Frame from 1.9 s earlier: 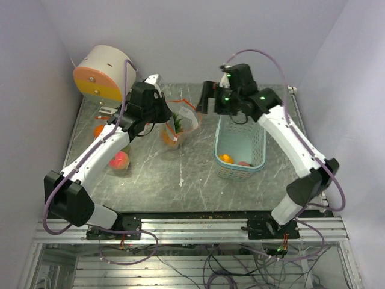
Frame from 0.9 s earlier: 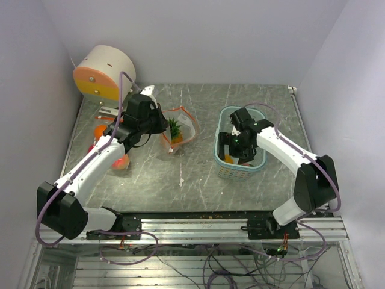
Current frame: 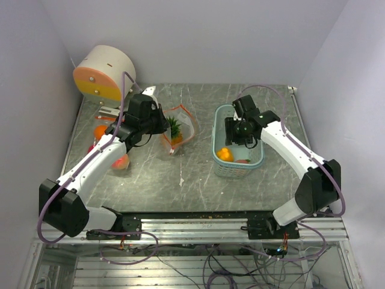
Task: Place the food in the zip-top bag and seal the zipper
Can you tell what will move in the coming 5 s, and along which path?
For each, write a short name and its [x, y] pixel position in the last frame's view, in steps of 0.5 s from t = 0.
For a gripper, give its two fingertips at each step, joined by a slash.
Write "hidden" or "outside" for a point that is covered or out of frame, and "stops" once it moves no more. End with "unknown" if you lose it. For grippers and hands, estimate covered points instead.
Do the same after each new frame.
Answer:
yellow bell pepper: [225, 155] [225, 156] [224, 155] [223, 154] [223, 153] [212, 139] [199, 123] [181, 116] [183, 126] [185, 136] [185, 138]
pink peach: [241, 165] [239, 165] [238, 164] [237, 164] [236, 164] [235, 164] stops
robot's right gripper: [226, 144]/[238, 144] [215, 156]/[233, 156] [223, 148]/[230, 147] [223, 130]/[238, 130] [215, 153]/[235, 152] [217, 149]/[227, 149] [218, 123]/[232, 121] [178, 125]/[187, 121] [180, 134]/[192, 131] [187, 124]/[207, 120] [225, 156]/[245, 156]

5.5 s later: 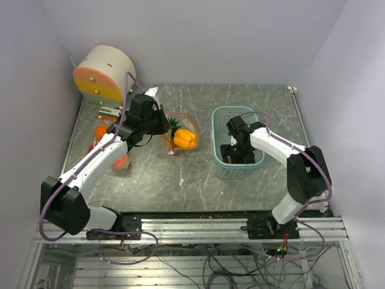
pink peach: [234, 160] hidden [229, 146] hidden [234, 141] [232, 139] hidden [223, 108] [213, 113] [203, 119] [193, 124]
robot's right gripper: [226, 173]/[243, 172] [229, 159]/[235, 158] [221, 156]/[239, 155] [216, 152]/[229, 152] [221, 144]/[238, 143] [225, 142]/[243, 141] [228, 139]/[240, 139] [204, 107]/[215, 104] [182, 139]/[190, 134] [179, 124]/[190, 121] [174, 123]/[192, 117]

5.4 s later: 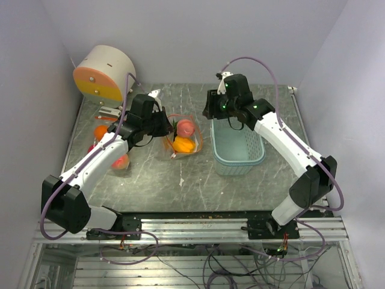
clear zip-top bag with orange zipper: [180, 137] [180, 137] [180, 137] [182, 123] [178, 118] [170, 119] [174, 121] [183, 121] [179, 118] [178, 119] [178, 121]
yellow bell pepper: [183, 144] [183, 144] [183, 144] [185, 131] [179, 127] [169, 130] [174, 135] [181, 133] [173, 128] stops
pink peach: [185, 128] [185, 128] [185, 128] [184, 112] [181, 109] [177, 113] [175, 119] [171, 117] [163, 111] stops
toy pineapple: [176, 137] [176, 137] [176, 137] [182, 132] [175, 130] [160, 130] [171, 129] [193, 129] [187, 128] [187, 132] [188, 134]
robot's left gripper: [175, 130]/[175, 130] [175, 129]/[175, 129] [175, 129]/[175, 129] [174, 128]/[174, 128] [160, 119]/[160, 119] [164, 126]/[164, 126] [165, 114]/[171, 115] [156, 117]/[174, 120] [148, 122]/[165, 126] [151, 131]/[162, 133] [157, 121]/[159, 122]
robot's right gripper: [203, 114]/[212, 113] [196, 136]/[204, 134] [196, 138]/[204, 136] [199, 135]/[199, 135] [184, 118]/[185, 118] [183, 116]/[184, 116] [182, 109]/[182, 110] [180, 117]/[180, 117] [179, 99]/[179, 100] stops

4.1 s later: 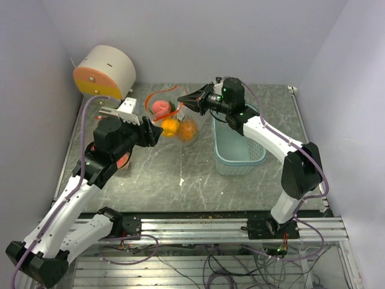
clear zip-top bag with orange zipper: [177, 117] [178, 120] [178, 121] [180, 122] [183, 122] [184, 122] [184, 123] [185, 123] [186, 121] [186, 120] [180, 133]
yellow bell pepper: [170, 127] [170, 130] [172, 131] [174, 132] [178, 131] [179, 132] [180, 133] [180, 135] [182, 131] [181, 129] [176, 145]
pink peach: [161, 109] [162, 111] [164, 113] [167, 113] [170, 114] [171, 114] [172, 116] [172, 117] [174, 114] [176, 110] [186, 121]
toy pineapple: [186, 128] [187, 132] [188, 134] [190, 134] [192, 133] [193, 134] [194, 135] [194, 135] [197, 131] [192, 134] [178, 148]
robot's left gripper: [150, 125]/[162, 129] [151, 129]/[160, 131] [159, 123]/[159, 123] [155, 120]/[155, 120] [162, 135]/[167, 137] [172, 131]/[174, 132] [169, 122]/[169, 122] [166, 137]/[171, 138] [175, 133]/[180, 134] [175, 125]/[175, 125] [166, 139]/[166, 139]
robot's right gripper: [178, 99]/[179, 100] [178, 99]/[178, 100] [178, 99]/[178, 100] [191, 107]/[192, 107] [191, 105]/[191, 106] [190, 104]/[190, 105] [192, 109]/[192, 109] [192, 107]/[192, 107] [191, 106]/[192, 107] [192, 105]/[192, 106] [195, 116]/[196, 120]

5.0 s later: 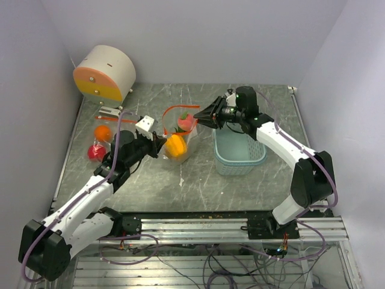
clear zip-top bag with orange zipper: [180, 134] [179, 135] [178, 136] [178, 136] [177, 135] [177, 135] [175, 136] [175, 137] [177, 140] [177, 142] [175, 144]
yellow bell pepper: [176, 145] [174, 145] [172, 146] [171, 146] [170, 146] [172, 144] [171, 144] [170, 145] [171, 148] [170, 149] [168, 148]
pink peach: [186, 122] [186, 123] [186, 125] [185, 125] [185, 125] [185, 124] [183, 124] [185, 126] [188, 130] [190, 133] [189, 134]
toy pineapple: [178, 148] [176, 149] [175, 151] [175, 151] [174, 151] [172, 150] [167, 151] [165, 152] [166, 153] [165, 155] [163, 157]
robot's left gripper: [165, 139]/[165, 139] [165, 138]/[165, 138] [165, 136]/[165, 136] [164, 136]/[164, 136] [162, 133]/[164, 135] [150, 129]/[167, 139] [153, 125]/[170, 135] [169, 129]/[169, 129] [171, 136]/[171, 136] [173, 134]/[173, 134] [169, 135]/[169, 135]
robot's right gripper: [195, 116]/[196, 120] [189, 90]/[194, 92] [163, 128]/[168, 129] [161, 128]/[167, 129] [162, 128]/[162, 128] [165, 121]/[165, 122] [163, 121]/[164, 122] [164, 121]/[164, 122] [178, 106]/[178, 107] [168, 112]/[173, 103] [180, 126]/[183, 113]

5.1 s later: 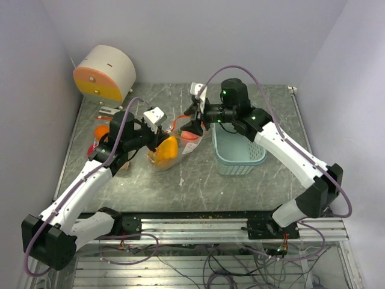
yellow bell pepper: [167, 148] [167, 147] [167, 147] [167, 146] [169, 146] [171, 145] [175, 144] [177, 145] [175, 146] [171, 142] [170, 138]
robot's left gripper: [169, 135]/[169, 135] [169, 134]/[169, 134] [168, 135]/[168, 135] [168, 133]/[168, 133] [167, 133]/[167, 133] [167, 134]/[167, 134] [159, 118]/[173, 134] [172, 132]/[173, 134] [168, 131]/[168, 131] [159, 127]/[159, 127] [153, 121]/[153, 121]
robot's right gripper: [181, 128]/[184, 114] [172, 126]/[173, 112] [168, 132]/[167, 122] [167, 134]/[167, 126] [167, 129]/[167, 125] [170, 128]/[171, 127] [170, 126]/[170, 125] [169, 128]/[169, 127] [172, 128]/[172, 127] [189, 129]/[189, 128] [200, 127]/[200, 125]

